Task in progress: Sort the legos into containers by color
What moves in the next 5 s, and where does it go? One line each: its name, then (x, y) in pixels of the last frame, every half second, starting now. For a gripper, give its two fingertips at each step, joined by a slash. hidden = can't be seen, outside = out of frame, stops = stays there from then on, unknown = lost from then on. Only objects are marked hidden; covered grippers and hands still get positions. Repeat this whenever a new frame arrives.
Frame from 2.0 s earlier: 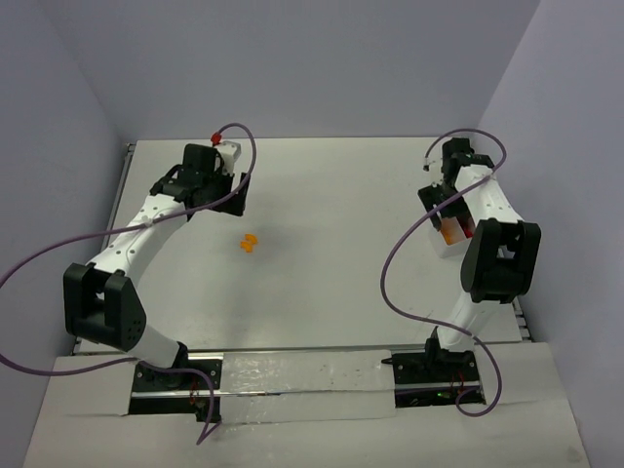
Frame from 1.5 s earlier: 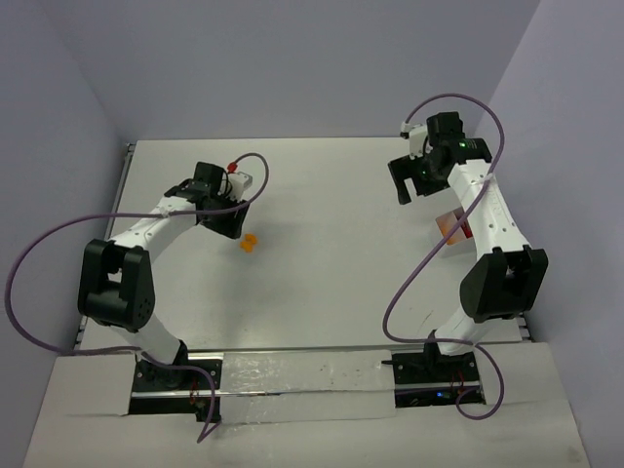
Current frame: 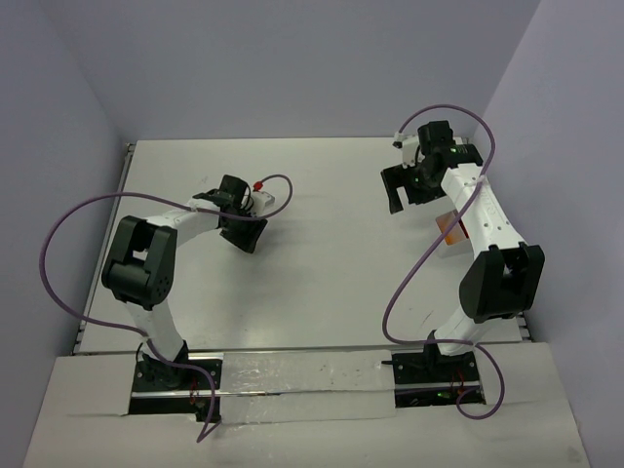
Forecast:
orange lego piece: hidden hidden (282, 228) (307, 235) (313, 237) hidden (322, 231) hidden (450, 226) (447, 234) (447, 235)
robot's left gripper: (241, 243)/(254, 251) (244, 244)/(254, 252) (278, 209)/(287, 222) (305, 229)/(311, 244) (311, 229)/(317, 244) (308, 227)/(315, 242) (279, 212)/(298, 238) (263, 216)/(287, 235) (255, 215)/(280, 231) (235, 211)/(263, 223) (232, 224)/(258, 237)
robot's right gripper: (392, 211)/(421, 202) (383, 213)/(412, 204) (341, 219)/(358, 215) (321, 222)/(333, 220) (312, 231)/(319, 230) (309, 239)/(310, 238) (339, 228)/(339, 228) (439, 218)/(439, 218) (451, 227)/(454, 225) (441, 224)/(462, 216) (406, 218)/(436, 207)

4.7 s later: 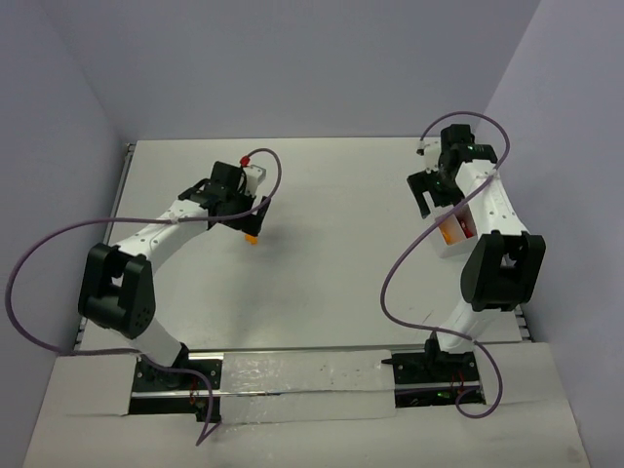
robot's left gripper: (232, 218)/(259, 229) (238, 230)/(260, 244) (246, 233)/(264, 244) (246, 231)/(265, 244) (245, 234)/(261, 245) (247, 235)/(259, 243) (281, 210)/(291, 221) (326, 209)/(334, 225) (331, 216)/(338, 232) (330, 215)/(337, 231) (320, 203)/(337, 233)
robot's right gripper: (424, 217)/(453, 206) (401, 218)/(431, 207) (400, 218)/(429, 208) (400, 218)/(429, 208) (399, 219)/(428, 209) (396, 220)/(425, 210) (369, 207)/(393, 201) (347, 202)/(360, 204) (333, 213)/(342, 214) (328, 221)/(333, 221) (330, 222)/(330, 222)

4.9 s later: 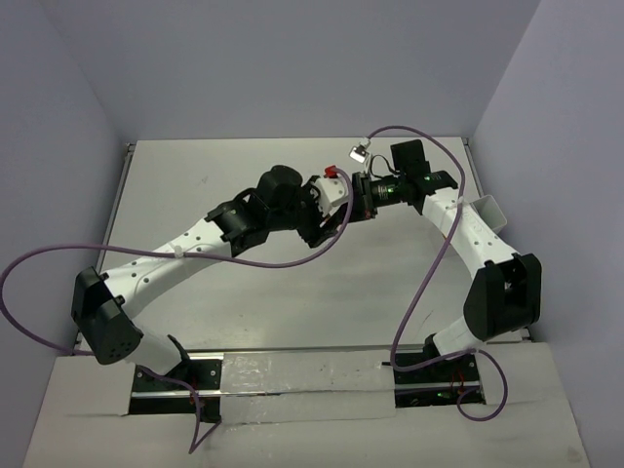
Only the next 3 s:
orange lego piece: hidden hidden (431, 211) (441, 220) (447, 230) (446, 232) hidden
robot's left gripper: (326, 209)/(338, 232) (264, 187)/(287, 209) (257, 205)/(280, 220) (254, 210)/(278, 223) (250, 209)/(275, 222) (227, 201)/(252, 209) (186, 194)/(216, 197)
robot's right gripper: (330, 222)/(330, 222) (362, 211)/(362, 211) (430, 209)/(430, 209) (447, 222)/(447, 221) (445, 225)/(455, 222) (420, 205)/(451, 196) (345, 197)/(374, 183)

